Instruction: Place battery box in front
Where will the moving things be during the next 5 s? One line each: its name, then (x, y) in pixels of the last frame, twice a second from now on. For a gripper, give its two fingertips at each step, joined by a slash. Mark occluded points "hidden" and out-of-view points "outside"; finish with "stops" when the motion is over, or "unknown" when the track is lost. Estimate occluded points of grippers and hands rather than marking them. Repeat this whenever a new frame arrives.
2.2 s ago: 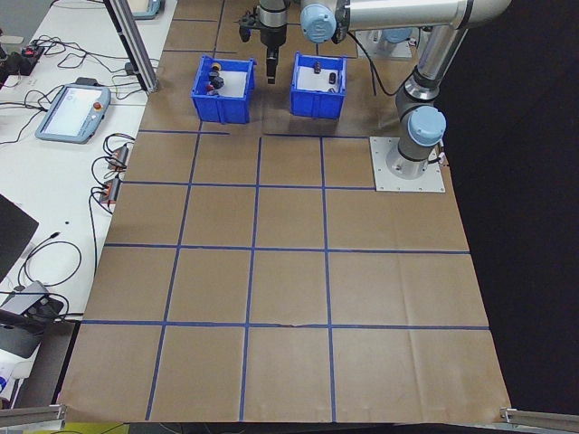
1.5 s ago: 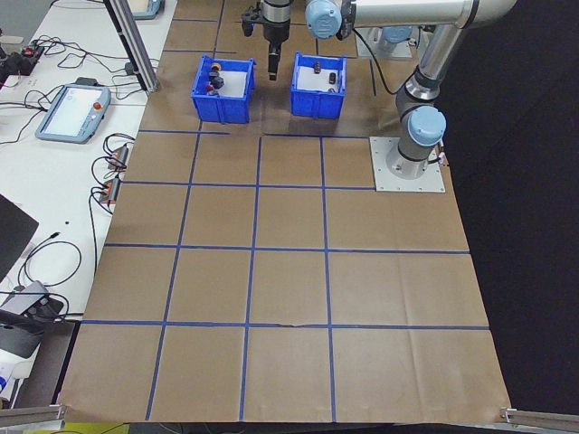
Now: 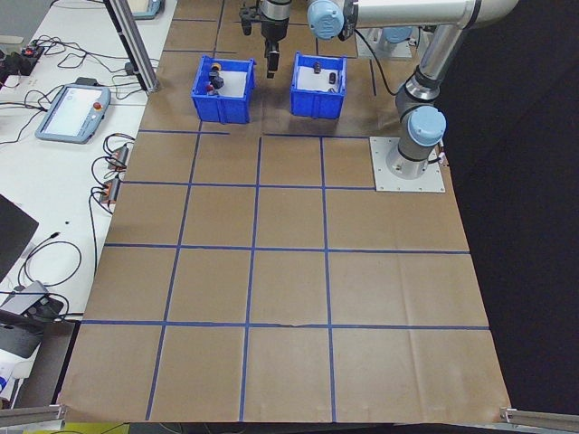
blue bin with red and yellow buttons: (223, 89) (223, 89) (223, 89) (223, 89) (223, 89) (223, 89) (223, 89) (223, 89) (222, 88) (220, 86) (215, 62)
robot's left gripper: (270, 77)/(268, 59) (302, 83)/(284, 69) (333, 87)/(309, 82) (345, 78)/(321, 77) (348, 75)/(325, 75) (353, 74)/(330, 75) (351, 74)/(329, 74) (354, 78)/(333, 80) (349, 84)/(336, 85) (341, 84)/(340, 84) (337, 79)/(337, 79)
robot's right gripper: outside outside (260, 8)/outside (260, 39)/(240, 33) (257, 58)/(235, 54) (259, 65)/(236, 63) (260, 74)/(238, 73) (257, 87)/(241, 86) (249, 89)/(241, 88) (244, 85)/(244, 85) (232, 63)/(232, 63)

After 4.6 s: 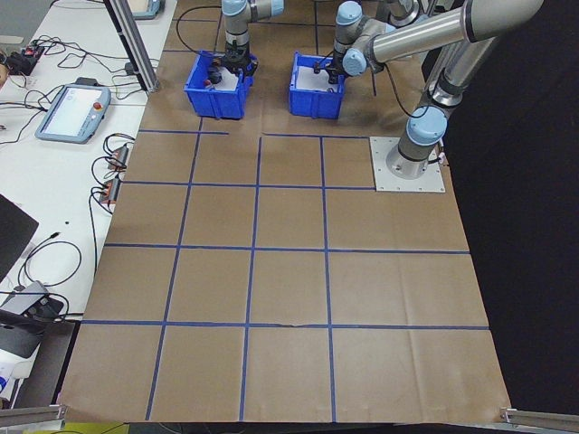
blue bin with red and yellow buttons: (219, 85) (214, 54) (208, 22) (220, 4) (250, 2) (262, 2) (268, 2) (276, 5) (285, 14) (294, 23) (301, 35)
blue bin with dark batteries: (317, 86) (309, 86) (302, 87) (282, 85) (247, 80) (234, 80) (227, 82) (222, 84) stops
robot's left gripper: (339, 83)/(339, 83) (336, 77)/(336, 77) (329, 77)/(329, 77) (309, 82)/(309, 82) (274, 75)/(274, 75) (252, 74)/(252, 74) (259, 75)/(238, 73) (255, 80)/(233, 75) (258, 65)/(237, 55) (261, 63)/(254, 45) (259, 62)/(263, 45)
robot's right gripper: (242, 81)/(242, 81) (229, 53)/(229, 53) (224, 12)/(224, 12) outside outside outside outside outside outside (315, 14)/(315, 14) (324, 33)/(324, 33)

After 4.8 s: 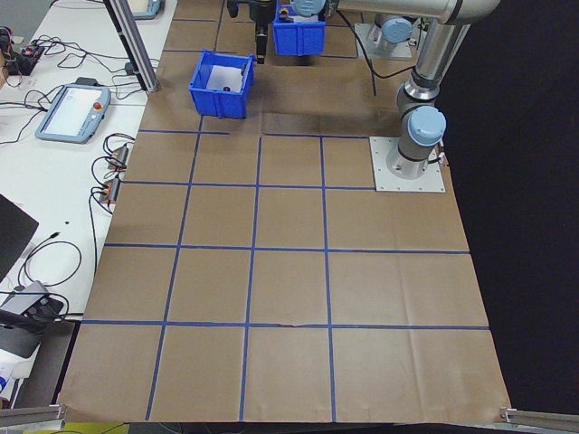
blue bin with red and yellow buttons: (299, 28) (302, 44) (304, 61) (307, 71) stops
robot's right gripper: (320, 23)/(320, 23) (325, 46)/(325, 46) (326, 62)/(326, 62) (338, 67)/(318, 65) (334, 58)/(314, 55) (327, 25)/(307, 17) outside outside outside outside outside

